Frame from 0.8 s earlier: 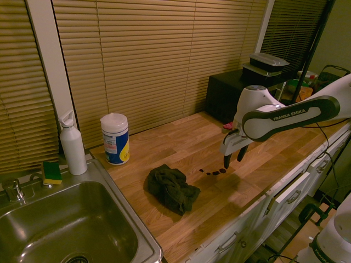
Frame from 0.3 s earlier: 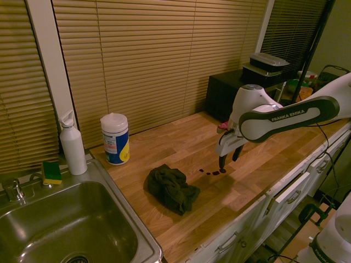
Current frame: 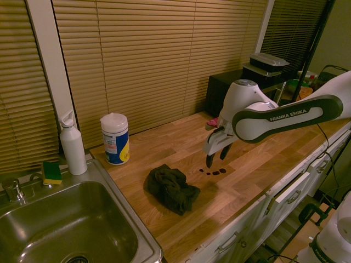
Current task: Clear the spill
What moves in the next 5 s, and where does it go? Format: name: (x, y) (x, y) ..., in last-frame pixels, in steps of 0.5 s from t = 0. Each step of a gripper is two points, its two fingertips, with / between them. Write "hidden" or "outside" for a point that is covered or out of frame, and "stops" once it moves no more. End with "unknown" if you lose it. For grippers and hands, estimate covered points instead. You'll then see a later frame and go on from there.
dark green cloth: (173, 189) (173, 189) (173, 189) (173, 189) (173, 189) (174, 189) (178, 187) (195, 179) (215, 172) (227, 166) (232, 164)
gripper: (223, 157)/(210, 165) (201, 162)/(188, 171) (183, 172)/(168, 184) (176, 180)/(161, 192) (178, 181)/(163, 193) (178, 182)/(168, 190) (179, 182)/(174, 186) (195, 175)/(190, 178) (218, 168)/(214, 171) (232, 163)/(227, 165) (240, 159)/(236, 161)

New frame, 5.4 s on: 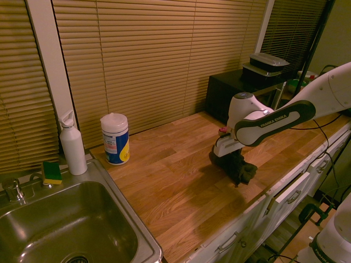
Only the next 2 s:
dark green cloth: (234, 164) (211, 175) (188, 184) (178, 193) (175, 197)
gripper: (234, 162)/(229, 164) (210, 169)/(205, 172) (188, 176)/(184, 180) (175, 189)/(170, 193) (174, 191)/(169, 195)

